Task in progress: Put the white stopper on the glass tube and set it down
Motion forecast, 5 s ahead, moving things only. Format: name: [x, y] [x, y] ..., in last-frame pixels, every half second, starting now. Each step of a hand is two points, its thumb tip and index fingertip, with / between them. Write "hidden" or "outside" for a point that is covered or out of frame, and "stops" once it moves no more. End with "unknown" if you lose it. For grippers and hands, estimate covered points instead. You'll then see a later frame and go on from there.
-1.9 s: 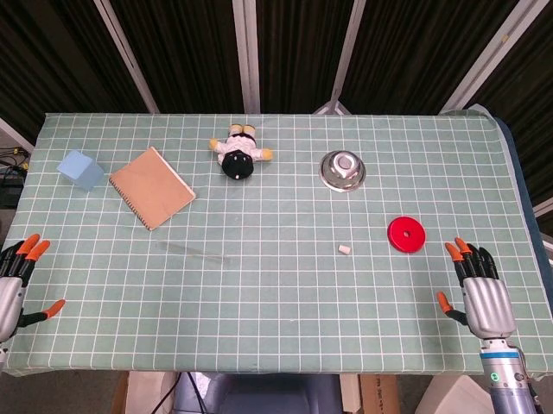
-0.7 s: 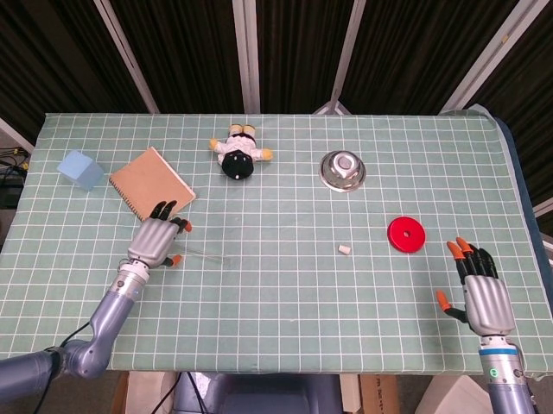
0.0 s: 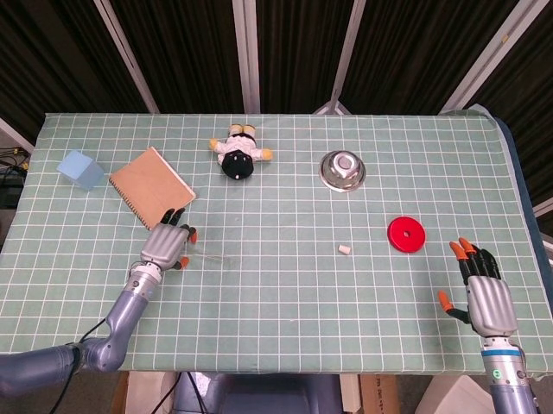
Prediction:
clear glass tube: [194, 252] [194, 252] [196, 252] [203, 242] [204, 222] [197, 213] [188, 208] stops
left hand: [188, 259]/[194, 241] [189, 257]/[194, 246] [190, 254]/[195, 245] [197, 244]/[202, 234] [197, 227]/[201, 217] [188, 219]/[192, 208] [182, 213]/[185, 203] stops
right hand: [440, 292]/[451, 242] [440, 292]/[452, 243] [440, 293]/[451, 244] [435, 290]/[445, 241] [400, 270]/[401, 235] [359, 269]/[357, 244] [345, 260]/[346, 237] [339, 256]/[341, 234] [342, 252]/[345, 232] [347, 248]/[348, 238] [347, 248]/[349, 239]

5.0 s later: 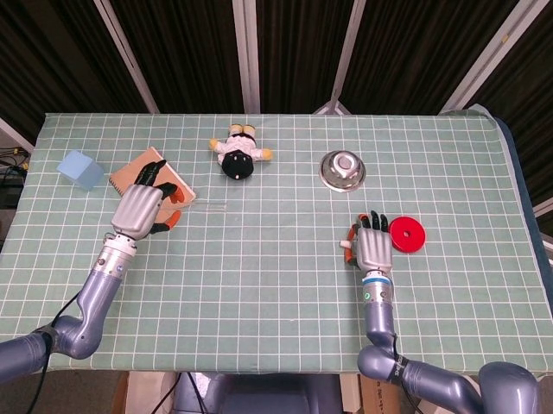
clear glass tube: [187, 207] [193, 209] [214, 214] [231, 213] [238, 213] [240, 213] [242, 214] [243, 214] stops
white stopper: [346, 244] [344, 240] [344, 224] [329, 211] [316, 209] [302, 208] [289, 206] [285, 205] stops
left hand: [180, 211]/[182, 201] [187, 214]/[190, 204] [207, 220]/[210, 210] [224, 220]/[226, 209] [233, 220]/[234, 209] [236, 221]/[237, 211] [238, 222]/[238, 212] [239, 223]/[239, 213] [241, 223]/[241, 212] stops
right hand: [347, 248]/[349, 239] [345, 245]/[347, 235] [346, 229]/[347, 219] [334, 216]/[331, 203] [321, 214]/[315, 199] [307, 212]/[300, 197] [294, 211]/[287, 195] [291, 209]/[283, 192] [288, 211]/[280, 194] stops

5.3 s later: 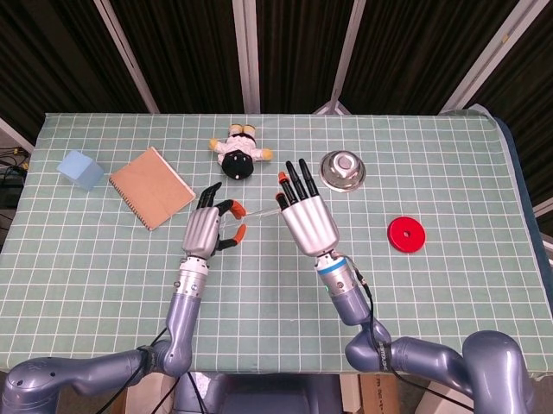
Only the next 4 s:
clear glass tube: [247, 217] [246, 216] [242, 215] [238, 225] [234, 245] [234, 255] stops
white stopper: [283, 210] [283, 209] [281, 210] [277, 222] [275, 247] [274, 259] [270, 266] stops
left hand: [245, 225]/[245, 215] [245, 223]/[245, 213] [240, 223]/[241, 213] [234, 232]/[235, 222] [230, 250]/[233, 240] [231, 259]/[234, 249] [221, 257]/[226, 238] [186, 258]/[187, 216] [145, 265]/[139, 211]
right hand: [288, 215]/[278, 198] [287, 215]/[273, 191] [296, 214]/[276, 174] [313, 211]/[294, 165] [323, 207]/[304, 156] [325, 204]/[309, 156] [333, 213]/[321, 164] [369, 240]/[367, 190] [411, 268]/[416, 216]

